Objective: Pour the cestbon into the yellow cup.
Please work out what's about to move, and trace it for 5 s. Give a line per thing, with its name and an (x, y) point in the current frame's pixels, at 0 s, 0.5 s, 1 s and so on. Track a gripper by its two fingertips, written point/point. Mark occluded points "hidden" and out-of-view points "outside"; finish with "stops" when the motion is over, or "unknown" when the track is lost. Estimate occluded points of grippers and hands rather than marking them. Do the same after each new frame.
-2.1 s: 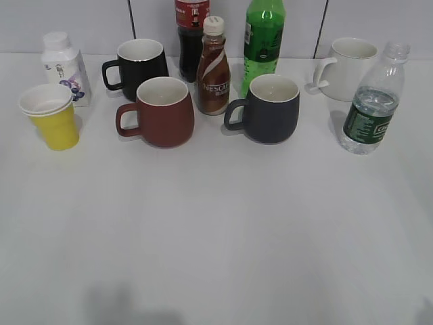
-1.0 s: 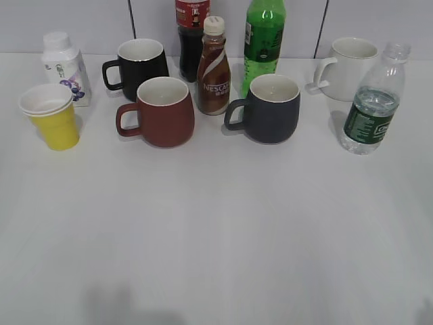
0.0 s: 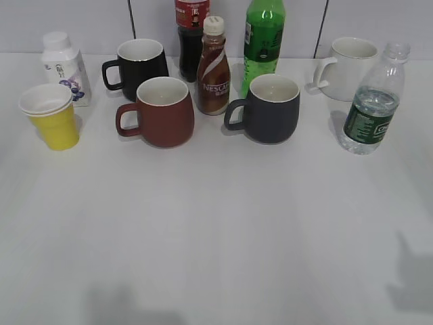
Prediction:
yellow paper cup: (52, 116) (52, 116) (52, 116) (52, 116) (52, 116) (52, 116) (52, 115) (49, 114) (62, 116) (80, 119) (114, 135)
robot's left gripper: outside outside outside/(1, 83) outside/(11, 139) (12, 141)/(52, 143) (34, 134)/(71, 136) (48, 124)/(82, 127) (54, 122)/(78, 124) (72, 127)/(95, 133) (100, 123)/(119, 135) (133, 141)/(149, 158)
robot's right gripper: outside outside outside outside (432, 71)/outside outside outside (428, 74)/outside (396, 123)/(430, 120) (361, 130)/(405, 126) (344, 117)/(384, 114)

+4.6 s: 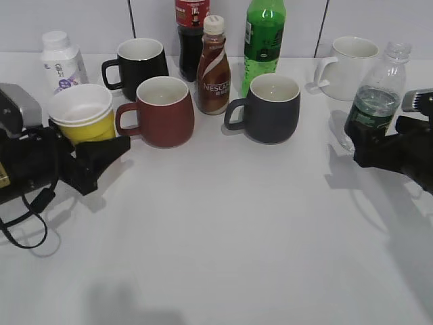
yellow paper cup: (86, 123) (125, 139) (153, 139) (180, 140) (204, 147) (227, 149) (231, 142) (233, 139) (243, 147) (247, 149) (250, 151)
clear water bottle with dark green label: (374, 102) (371, 100) (367, 99) (359, 97) (335, 88) (328, 83) (321, 58) (317, 52) (312, 58) (308, 64) (305, 69)
robot's left gripper: (108, 129)/(126, 143) (146, 145)/(161, 163) (165, 148)/(181, 166) (199, 147)/(215, 168) (207, 158)/(222, 178) (242, 164)/(257, 188) (237, 153)/(255, 173) (241, 151)/(258, 171) (252, 158)/(269, 180) (258, 163)/(275, 186) (258, 163)/(275, 186)
robot's right gripper: (354, 127)/(396, 123) (342, 118)/(381, 116) (344, 113)/(371, 112) (325, 113)/(350, 104) (307, 105)/(330, 83) (306, 108)/(326, 82) (300, 74)/(319, 45) (294, 68)/(309, 35) (291, 73)/(303, 39) (289, 78)/(298, 43) (290, 78)/(296, 44)

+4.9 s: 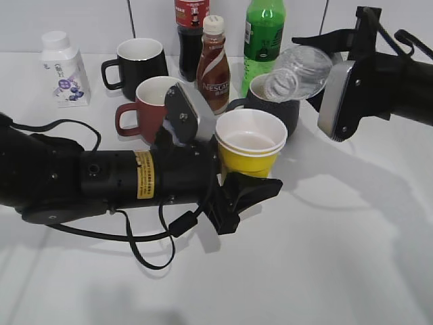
yellow paper cup: (250, 151) (254, 149) (259, 147) (263, 146) (265, 148) (267, 151) (268, 158) (268, 160) stops
robot's left gripper: (258, 163)/(275, 186) (259, 163)/(276, 187) (265, 153)/(282, 176) (271, 159)/(288, 183) (273, 162)/(289, 187) (275, 162)/(290, 188) (276, 170)/(291, 197) (276, 173)/(291, 201) stops

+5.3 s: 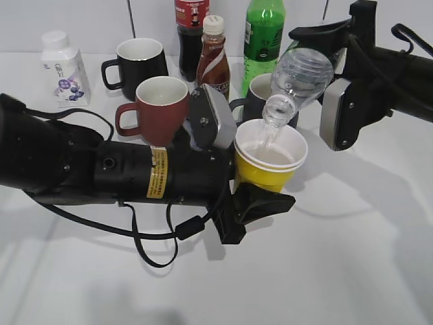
yellow paper cup: (267, 162) (267, 162) (266, 157) (246, 132) (186, 97) (110, 64) (54, 55) (45, 72) (58, 94) (68, 105) (76, 112)
clear water bottle with dark green label: (306, 72) (306, 70) (307, 62) (312, 42) (333, 24) (361, 11) (368, 45) (368, 63) stops
robot's left gripper: (275, 174)/(289, 202) (275, 175)/(289, 202) (275, 174)/(289, 201) (259, 148)/(274, 171) (208, 109)/(225, 126) (128, 78)/(146, 90) (69, 70)/(90, 78) (61, 86)/(82, 92) (74, 105)/(94, 111) (87, 115)/(106, 122) (85, 117)/(109, 126)
robot's right gripper: (293, 69)/(295, 36) (293, 65)/(295, 32) (291, 66)/(297, 30) (281, 70)/(297, 38) (294, 19)/outside (330, 14)/(359, 4) (339, 62)/(366, 60) (339, 83)/(366, 79) stops

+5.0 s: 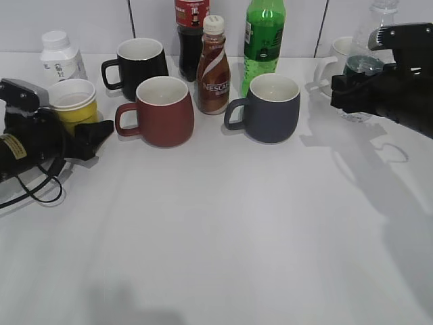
clear water bottle with dark green label: (367, 66) (361, 71) (355, 80) (353, 89) (355, 90) stops
robot's left gripper: (85, 117)/(109, 126) (80, 121)/(106, 130) (74, 132)/(100, 140) (65, 137)/(92, 145) (52, 135)/(82, 143) (34, 120)/(66, 123) outside/(21, 92) outside outside outside outside
robot's right gripper: (338, 83)/(365, 79) (336, 89)/(363, 84) (328, 101)/(353, 97) (323, 106)/(356, 101) (332, 122)/(368, 120) (345, 133)/(382, 131) (385, 153)/(429, 150) (417, 170)/outside outside outside outside

